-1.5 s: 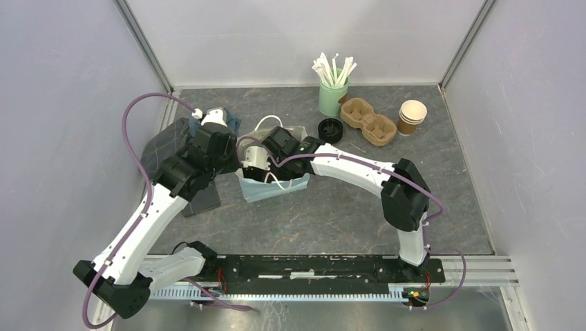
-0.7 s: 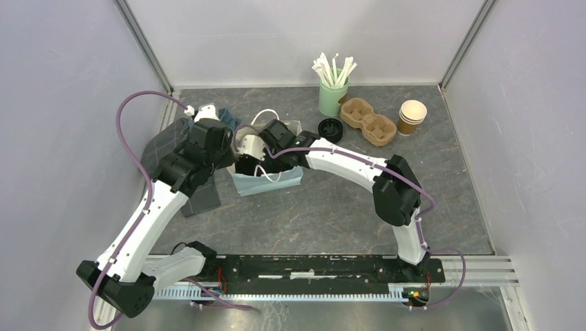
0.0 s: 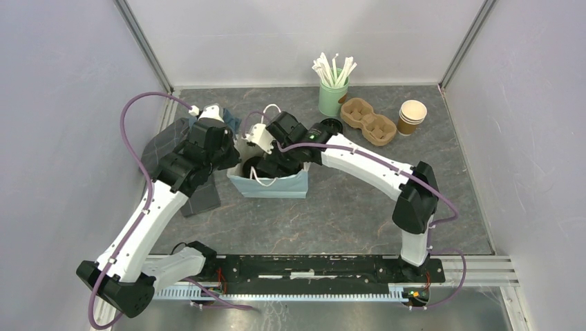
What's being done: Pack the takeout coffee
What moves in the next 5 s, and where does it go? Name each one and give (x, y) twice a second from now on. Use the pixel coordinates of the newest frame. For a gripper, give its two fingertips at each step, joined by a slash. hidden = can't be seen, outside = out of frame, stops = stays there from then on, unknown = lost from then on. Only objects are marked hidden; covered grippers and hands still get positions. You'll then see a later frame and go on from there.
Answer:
coffee cup with black lid: (254, 168) (258, 166) (263, 163) (266, 160) (267, 157) (266, 159) (262, 163) (259, 170) (259, 172) stops
coffee cup with black lid: (285, 167) (290, 168) (294, 169) (298, 169) (298, 164) (299, 163) hidden hidden hidden hidden hidden
robot's right gripper: (279, 175)/(288, 151) (270, 155)/(285, 130) (282, 132)/(303, 109) (301, 141)/(323, 118) (300, 143)/(318, 123) (298, 191)/(302, 180) (277, 177)/(279, 173) (273, 163)/(275, 159) (276, 158)/(277, 155) (270, 165)/(271, 163) (273, 170)/(274, 168)

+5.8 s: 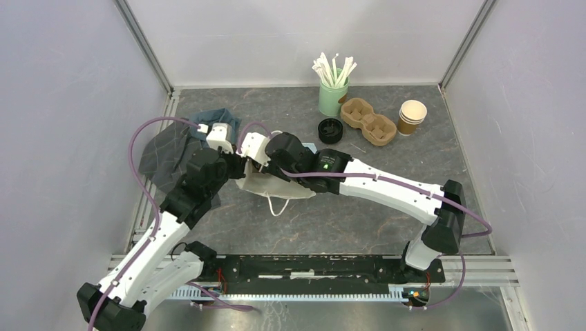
robot's right gripper: (276, 164)/(279, 158) (283, 175)/(286, 170) (285, 167)/(296, 156) (283, 163)/(299, 146) (286, 168)/(293, 147) (291, 170)/(290, 148) (291, 179)/(289, 165) (294, 183)/(294, 177) (296, 180)/(299, 165) (292, 179)/(300, 154) (288, 176)/(296, 153)

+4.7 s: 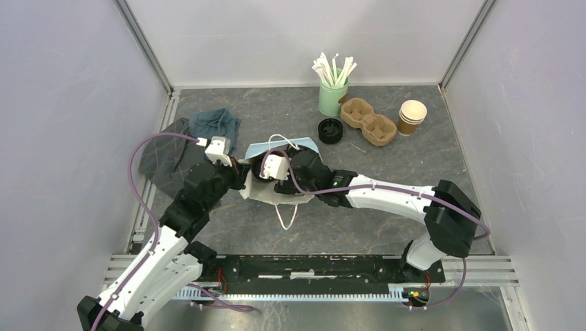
robot's right gripper: (291, 178)/(299, 153) (289, 174)/(295, 156) (289, 171)/(294, 158) (291, 180)/(299, 157) (285, 180)/(297, 157) (287, 177)/(303, 157) (290, 172)/(301, 158) (291, 171)/(303, 156) (294, 167)/(306, 153) (290, 165)/(302, 150) (289, 165)/(300, 150)

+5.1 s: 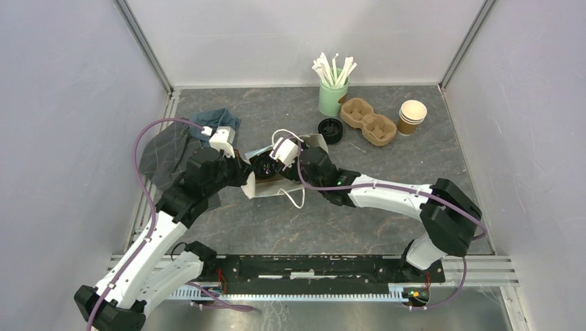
light blue paper bag: (285, 166) (284, 162) (284, 159) (273, 157) (267, 156) (268, 157) (269, 160) (268, 158) (266, 154) stops
coffee cup with black lid: (264, 166) (262, 166) (264, 168) (260, 171) (257, 170) (256, 169) (255, 170) (254, 169) stops
robot's left gripper: (252, 167)/(252, 167) (253, 165)/(253, 165) (255, 167)/(255, 167) (248, 168)/(248, 168) (240, 164)/(240, 164) (239, 164)/(239, 164) (239, 164)/(239, 164) (240, 165)/(240, 165) (230, 163)/(236, 160) (217, 155)/(236, 147) (212, 145)/(232, 138)
robot's right gripper: (288, 164)/(299, 149) (285, 163)/(295, 147) (284, 169)/(294, 153) (276, 170)/(284, 154) (269, 166)/(277, 151) (272, 171)/(284, 150) (269, 158)/(285, 137) (289, 110)/(314, 92) (320, 72)/(336, 65) (328, 72)/(334, 68) (324, 68)/(329, 65)

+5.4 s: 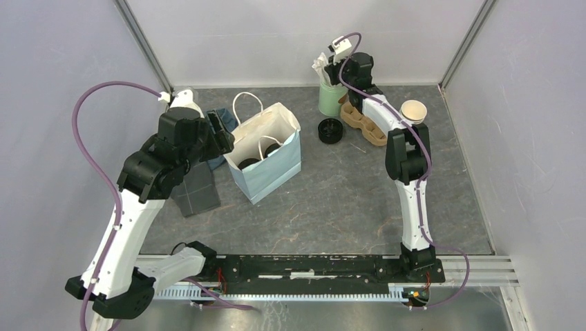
white wrapped straw: (333, 79) (329, 52) (311, 47) (272, 110) (252, 137) (247, 143) stops
white wrapped straw: hidden hidden (341, 79) (341, 79) (341, 79) (341, 79) (341, 79) (341, 79) (341, 79) (339, 66) (333, 41)
robot's right gripper: (325, 67)/(325, 67) (335, 32)/(335, 32) (308, 25)/(308, 25) (259, 98)/(259, 98) (262, 129)/(263, 124) (300, 79)/(318, 66) (321, 73)/(330, 69) (320, 72)/(326, 69) (322, 70)/(322, 70) (328, 55)/(328, 55) (342, 12)/(342, 12)

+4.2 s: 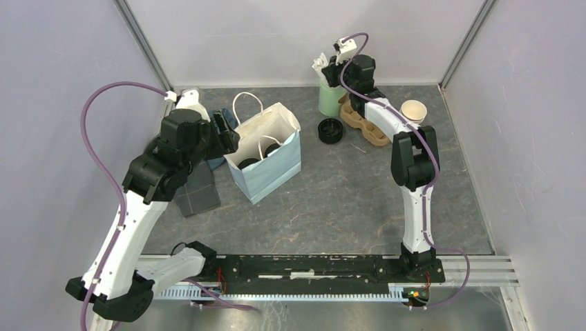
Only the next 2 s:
white wrapped straw: (341, 79) (338, 55) (321, 39) (260, 98) (257, 138)
robot's right gripper: (323, 69)/(323, 69) (336, 35)/(336, 35) (332, 10)/(332, 10) (265, 78)/(265, 78) (252, 110)/(254, 106)

